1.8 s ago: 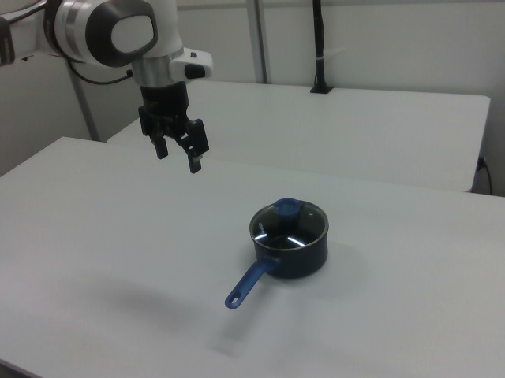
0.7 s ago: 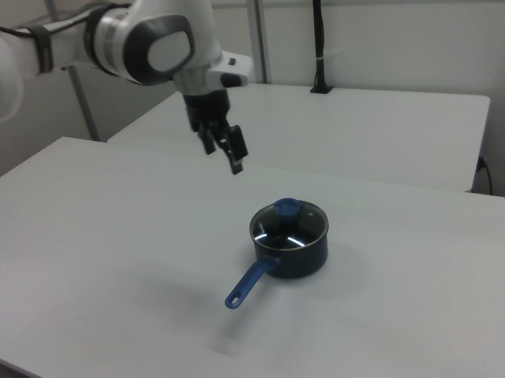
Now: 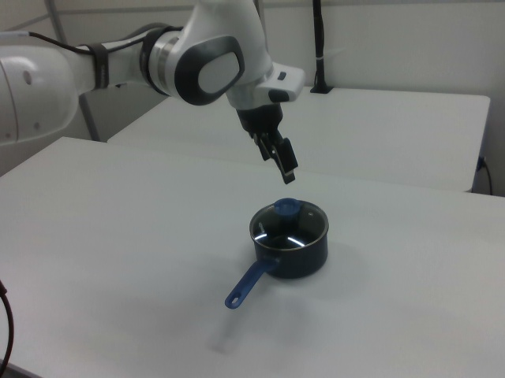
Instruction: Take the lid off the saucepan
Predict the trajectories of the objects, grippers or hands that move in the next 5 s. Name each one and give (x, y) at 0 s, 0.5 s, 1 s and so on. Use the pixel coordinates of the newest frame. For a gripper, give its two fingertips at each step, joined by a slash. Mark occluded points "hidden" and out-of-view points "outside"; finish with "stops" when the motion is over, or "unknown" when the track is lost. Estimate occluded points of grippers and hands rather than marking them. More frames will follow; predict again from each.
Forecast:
gripper: (290, 180)/(271, 160) (294, 201)/(277, 181) (303, 210)/(290, 188) (298, 210)/(287, 188) (294, 212)/(282, 191) (290, 217)/(278, 197) (284, 224)/(273, 205) (286, 222)/(278, 201) (288, 221)/(282, 200) (288, 221)/(283, 205) (288, 221)/(284, 206)

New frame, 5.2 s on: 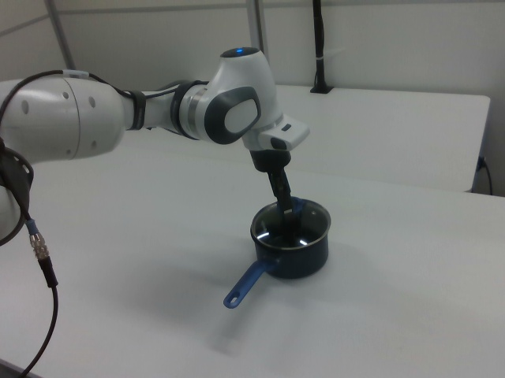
glass lid with blue knob: (290, 223) (270, 211) (251, 199) (227, 192) (189, 210) (170, 225) (152, 240) (140, 249) (139, 251) (138, 256) (137, 261)
gripper: (291, 219)/(286, 204) (296, 205)/(290, 190) (272, 180)/(264, 167) (231, 185)/(222, 174) (193, 203)/(182, 194) (156, 222)/(144, 212) (142, 239)/(129, 231) (143, 243)/(129, 234) (143, 243)/(129, 234) (140, 253)/(126, 244) (143, 253)/(123, 241)

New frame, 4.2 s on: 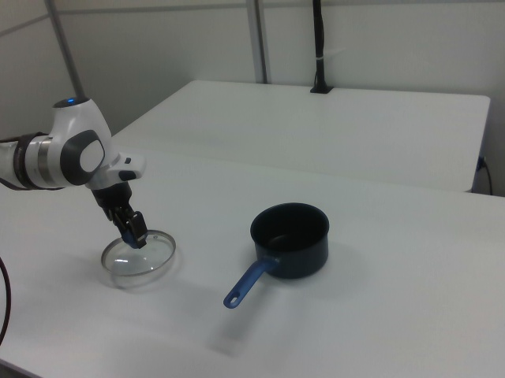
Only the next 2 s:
gripper: (143, 245)/(129, 236) (140, 253)/(126, 244) (146, 249)/(126, 238) (156, 226)/(136, 214) (179, 179)/(150, 168)

